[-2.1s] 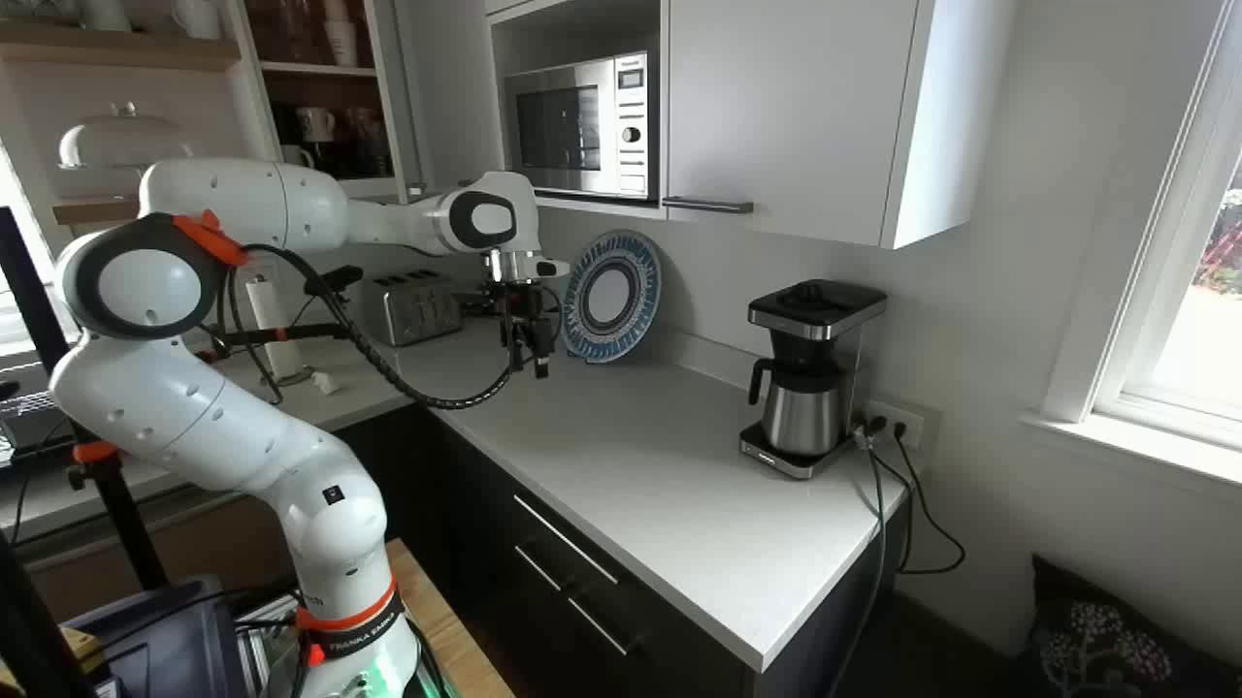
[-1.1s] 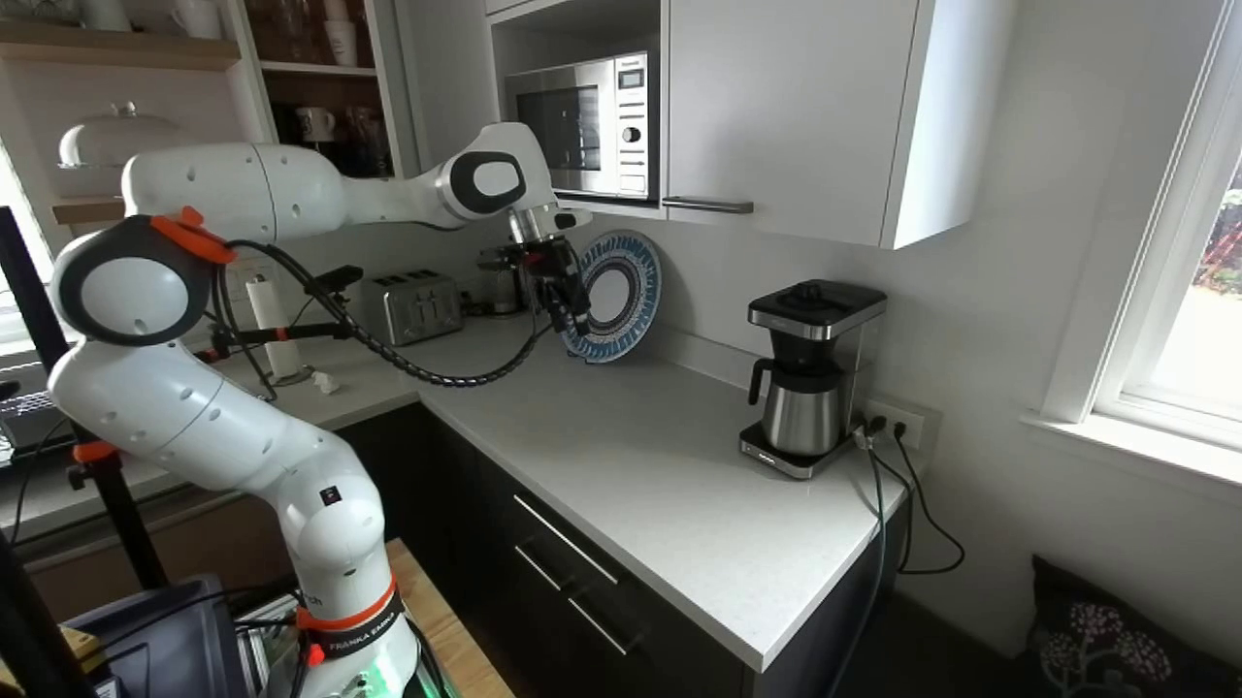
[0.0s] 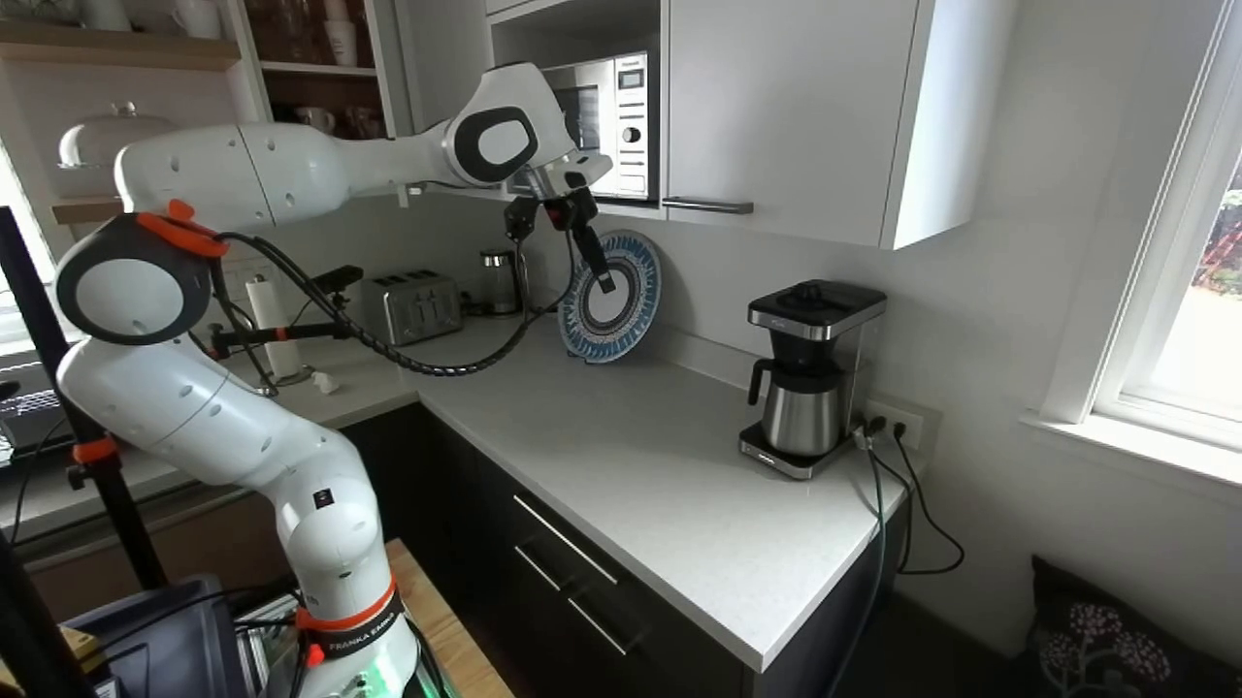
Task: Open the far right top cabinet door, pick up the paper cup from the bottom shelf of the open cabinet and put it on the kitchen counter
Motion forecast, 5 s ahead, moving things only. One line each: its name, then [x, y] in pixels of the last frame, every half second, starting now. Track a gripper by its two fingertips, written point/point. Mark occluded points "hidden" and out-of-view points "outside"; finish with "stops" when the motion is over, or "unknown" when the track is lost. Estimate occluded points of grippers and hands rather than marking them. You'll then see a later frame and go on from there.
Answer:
white cabinet door: [786, 112] [786, 112] [786, 112] [786, 112] [786, 112] [786, 112] [786, 112] [782, 112] [775, 114] [769, 115] [760, 118]
gripper: [612, 291]/[602, 275] [642, 279]/[639, 258] [644, 266]/[649, 238] [658, 235]/[664, 204] [675, 225]/[677, 191] [679, 231]/[682, 196] [681, 238]/[687, 204] [692, 238]/[696, 209] [699, 234]/[695, 213] [702, 234]/[687, 216] [701, 242]/[678, 222]

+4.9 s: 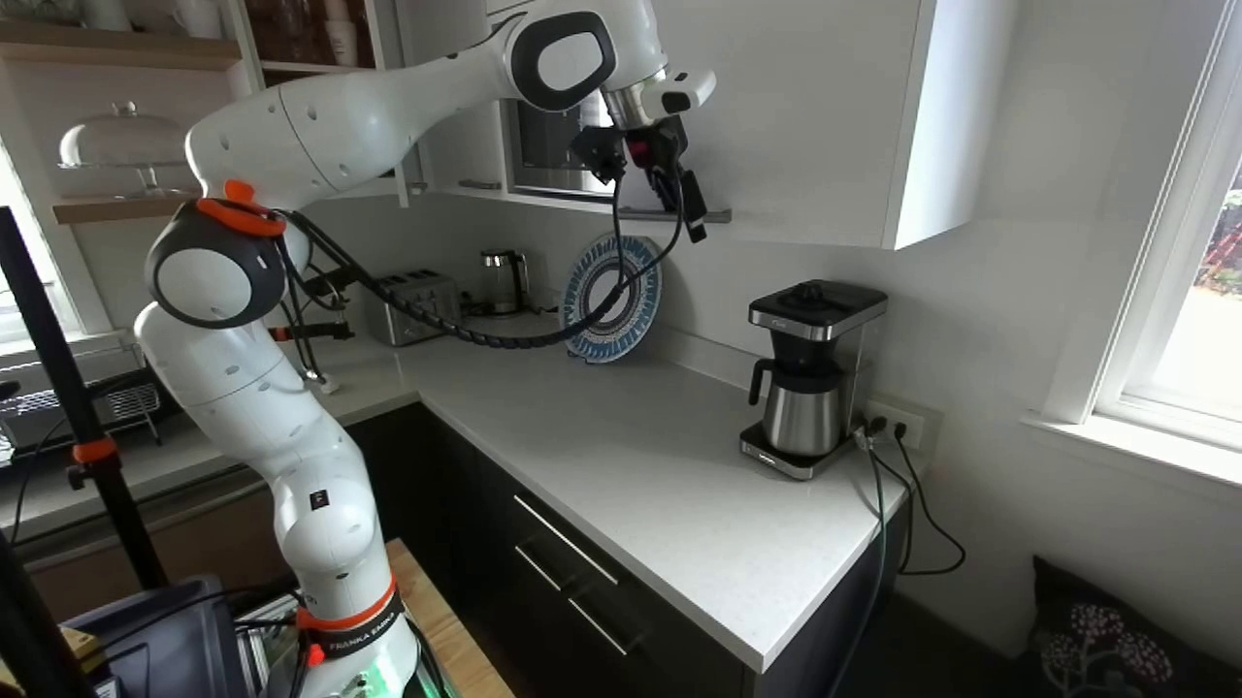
gripper: [701, 240]/[678, 221] [698, 252]/[677, 228] [707, 271]/[687, 239] [712, 273]/[689, 240] [727, 280]/[698, 244] [765, 282]/[739, 237] [784, 272]/[759, 224] [786, 250]/[756, 206] [733, 227]/[702, 200] [626, 205]/[610, 190] [543, 195]/[543, 181]

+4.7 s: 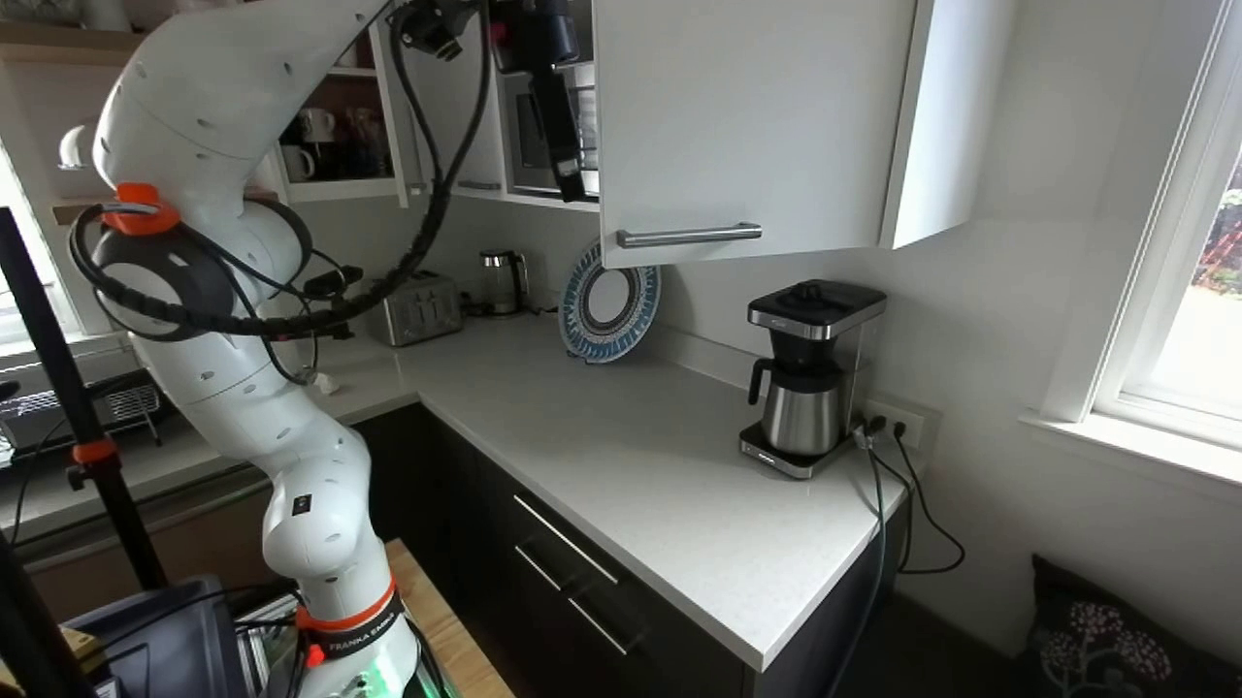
gripper: [576, 201]/[569, 187] [528, 186]/[535, 173] [540, 175]/[553, 157] [610, 175]/[612, 153] [654, 201]/[654, 178] [662, 197]/[663, 173] [709, 165]/[709, 138] [742, 151]/[739, 126] [759, 147]/[755, 121] [765, 154]/[762, 134] [765, 152]/[765, 146]

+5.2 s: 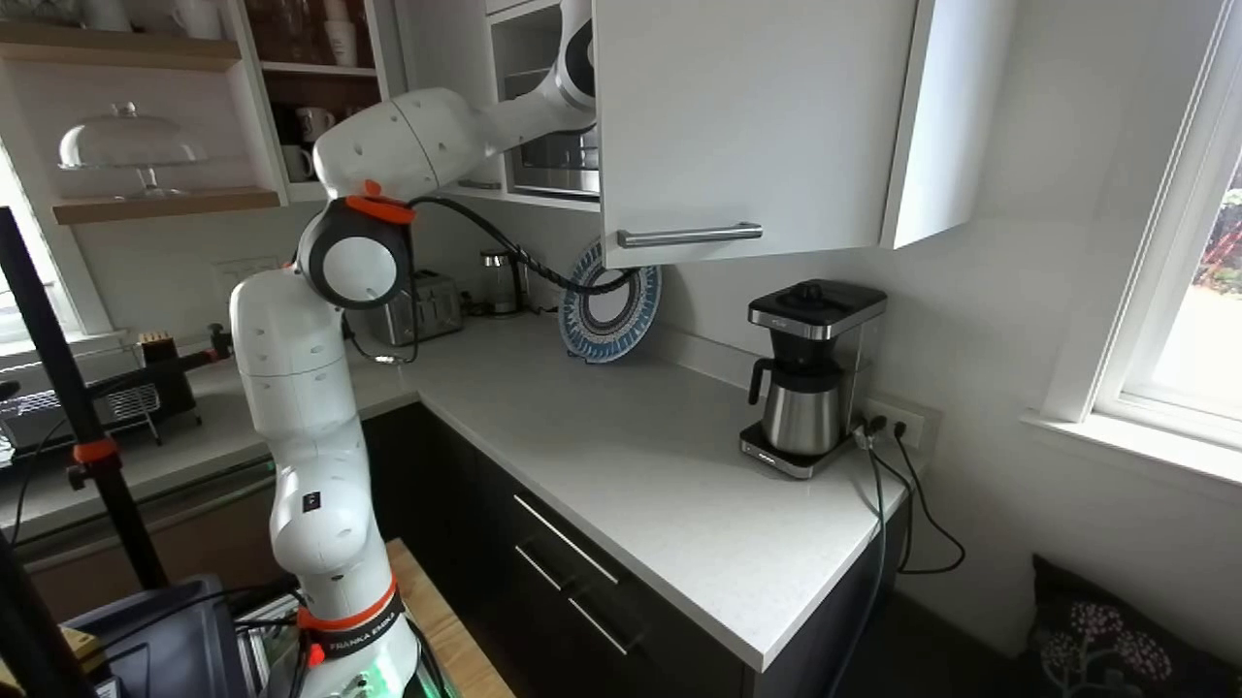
white paper cup: hidden hidden hidden hidden hidden hidden hidden hidden [625, 295] [622, 350] [616, 396]
gripper: [765, 149]/[764, 148] [762, 138]/[762, 138] [744, 103]/[744, 103] [712, 114]/[711, 114] [684, 144]/[684, 144] [673, 199]/[673, 198] [674, 214]/[673, 214] [655, 240]/[655, 240] [644, 286]/[643, 285] [635, 346]/[634, 345] [630, 388]/[629, 388]

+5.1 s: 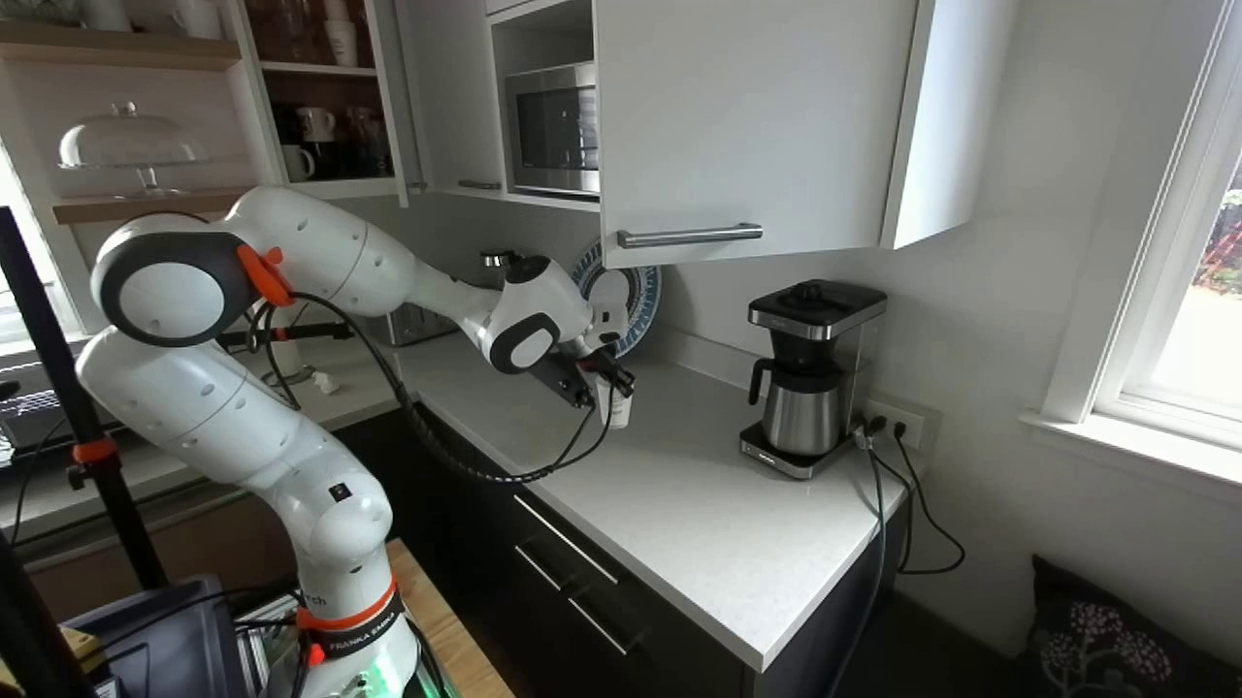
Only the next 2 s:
white paper cup: [615, 401] [626, 421] [626, 444] stops
gripper: [629, 394]/[628, 393] [639, 414]/[638, 413] [637, 440]/[636, 439] [636, 439]/[635, 438] [648, 424]/[633, 412]

